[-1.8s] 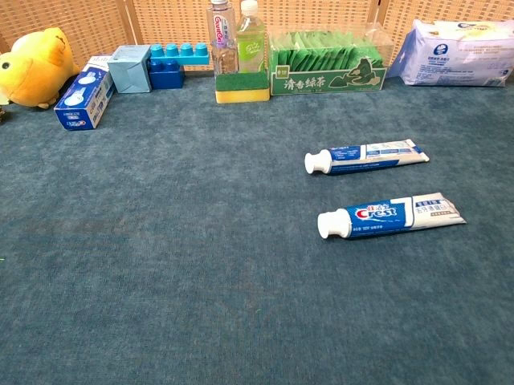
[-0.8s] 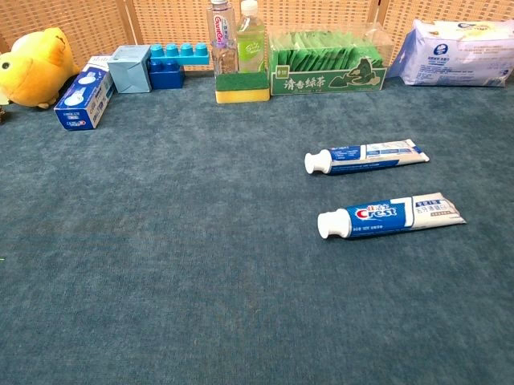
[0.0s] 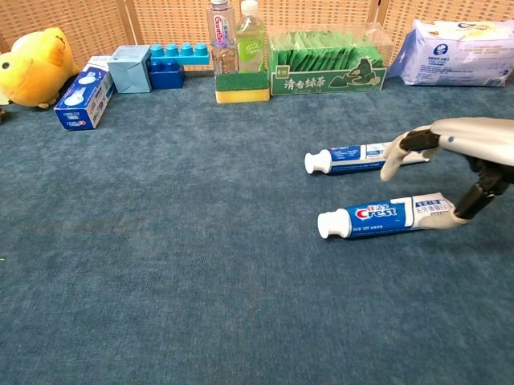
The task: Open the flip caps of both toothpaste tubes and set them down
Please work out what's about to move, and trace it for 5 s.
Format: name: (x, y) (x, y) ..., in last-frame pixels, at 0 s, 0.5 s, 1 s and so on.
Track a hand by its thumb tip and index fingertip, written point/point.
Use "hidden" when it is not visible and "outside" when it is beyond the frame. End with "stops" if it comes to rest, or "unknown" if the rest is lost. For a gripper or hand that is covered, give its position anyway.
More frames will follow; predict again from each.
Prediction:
Crest whitening toothpaste tube: (390, 216) (390, 216) (390, 216) (384, 213) (384, 205) (406, 186) (416, 167) (406, 162) (374, 154) (347, 147) (343, 149)
left robot hand: outside outside outside outside outside outside (0, 108)/(16, 49) (72, 116)/(107, 54) (169, 154)/(213, 88) (231, 171)/(264, 115) (251, 160)/(275, 120)
right robot hand: (421, 223)/(385, 177) (406, 227)/(376, 187) (408, 230)/(383, 196) (404, 224)/(380, 193) (403, 212)/(384, 186) (413, 192)/(406, 167) (427, 172)/(418, 148) (419, 165)/(409, 139) (390, 157)/(380, 130) (364, 147)/(354, 122) (360, 152)/(351, 124)

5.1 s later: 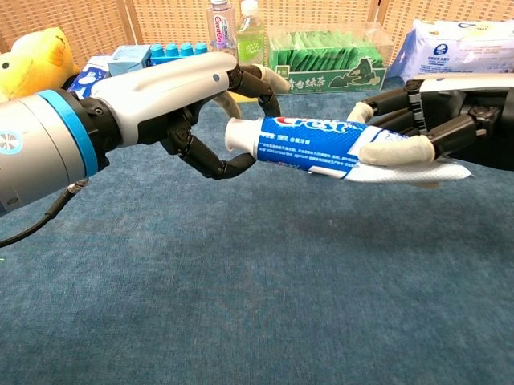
Crest whitening toothpaste tube: (344, 150) (353, 155) (352, 165) (351, 177) (353, 186) (359, 209) (375, 208) (373, 227) (354, 259) stops
left robot hand: (254, 156)/(276, 120) (251, 150)/(267, 122) (234, 148)/(255, 125) (237, 153)/(266, 132) (243, 152)/(277, 125) (242, 150)/(275, 121) (202, 123)/(239, 79) (95, 111)/(132, 57) outside outside outside
right robot hand: (361, 153)/(351, 125) (370, 161)/(361, 132) (373, 174)/(366, 144) (367, 190)/(362, 154) (366, 205)/(361, 163) (367, 219)/(359, 182) (381, 215)/(374, 182) (382, 226)/(370, 194) (386, 218)/(350, 179) (412, 170)/(379, 128) (395, 168)/(365, 132)

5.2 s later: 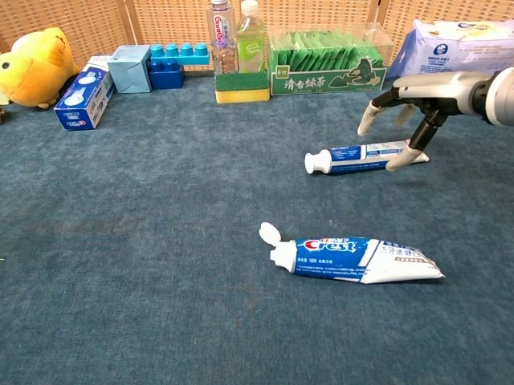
Crest toothpaste tube with blue-striped end: (365, 157) (365, 157) (364, 157) (358, 158) (363, 156) (385, 162) (396, 172) (391, 177) stops
left robot hand: outside outside outside outside outside outside (63, 110)/(99, 71) (179, 124)/(204, 99) (263, 148)/(279, 131) (288, 143)/(301, 129) (296, 140)/(312, 128)
right robot hand: (388, 167)/(360, 133) (379, 167)/(356, 138) (370, 171)/(351, 144) (356, 168)/(346, 145) (354, 162)/(350, 139) (369, 167)/(367, 136) (378, 178)/(375, 142) (371, 184)/(366, 145) (366, 183)/(362, 144) stops

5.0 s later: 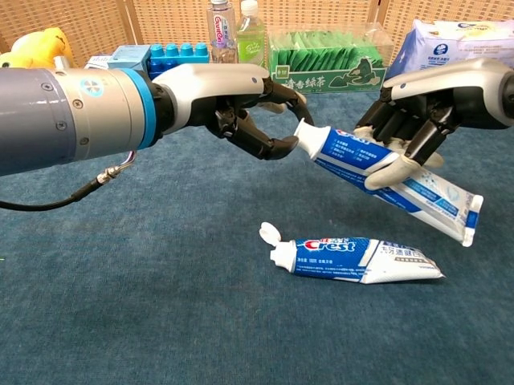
Crest toothpaste tube with blue-striped end: (390, 178) (394, 181) (394, 178) (397, 181) (395, 178) (399, 173) (394, 173) (386, 178) (386, 178) (393, 176) (396, 175)
left robot hand: (296, 140)/(312, 128) (310, 136)/(327, 131) (303, 134)/(323, 128) (292, 123)/(319, 131) (284, 121)/(309, 128) (270, 110)/(297, 122) (274, 109)/(302, 106) (300, 123)/(321, 100) (308, 131)/(325, 106) (296, 127)/(312, 102) (290, 124)/(306, 97)
right robot hand: (365, 184)/(360, 141) (369, 188)/(363, 144) (369, 184)/(365, 140) (376, 188)/(370, 145) (373, 186)/(368, 142) (377, 182)/(371, 137) (373, 182)/(367, 138) (363, 186)/(357, 142) (362, 187)/(356, 142) (371, 184)/(365, 140) (375, 184)/(370, 139)

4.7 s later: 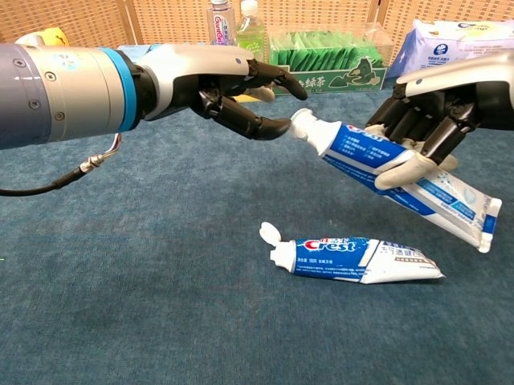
Crest toothpaste tube with blue-striped end: (397, 175) (396, 176) (395, 178) (392, 182) (405, 170) (420, 168) (396, 181) (383, 187) stops
left robot hand: (290, 123)/(305, 98) (289, 124)/(307, 96) (291, 124)/(307, 93) (275, 115)/(288, 86) (219, 90)/(235, 61) (41, 51)/(70, 20) outside outside outside outside outside
right robot hand: (376, 184)/(370, 139) (375, 184)/(369, 140) (371, 186)/(366, 141) (365, 189)/(360, 142) (381, 179)/(377, 133) (404, 178)/(398, 137) (403, 175)/(382, 116) (444, 141)/(424, 79) outside outside outside

